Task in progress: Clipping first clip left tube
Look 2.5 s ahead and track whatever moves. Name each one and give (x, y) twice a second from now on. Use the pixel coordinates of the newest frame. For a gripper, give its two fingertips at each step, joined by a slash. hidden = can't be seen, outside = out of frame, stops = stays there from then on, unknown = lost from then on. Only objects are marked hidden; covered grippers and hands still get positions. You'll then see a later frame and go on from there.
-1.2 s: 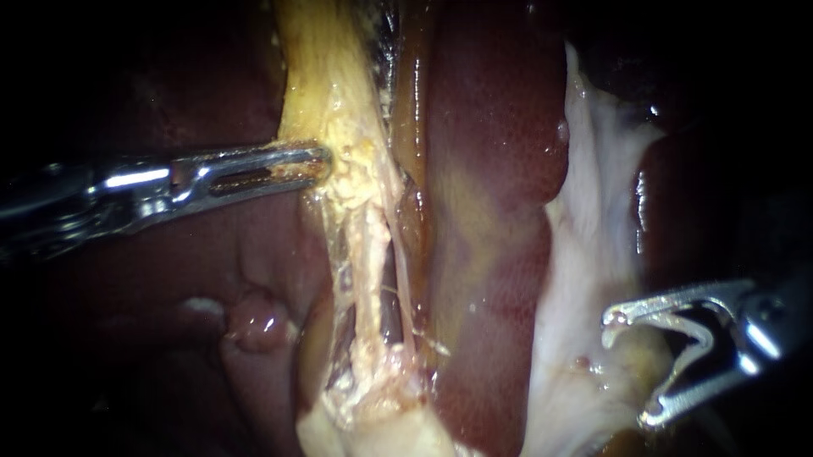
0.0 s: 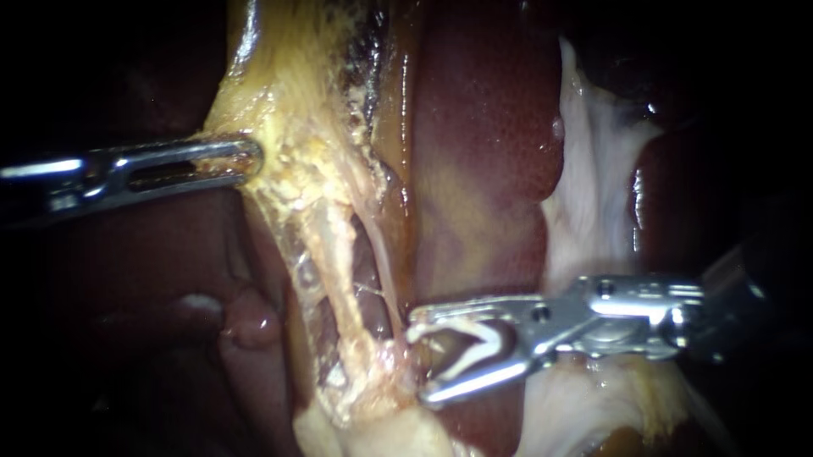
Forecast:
white surgical clip: (460, 352) (415, 329) (371, 306) (355, 344) (346, 361) (339, 357)
right gripper: (412, 315)/(423, 400) (370, 298)/(379, 373) (329, 282)/(334, 347) (314, 320)/(323, 388) (303, 349)/(316, 396) (299, 359)/(305, 373)

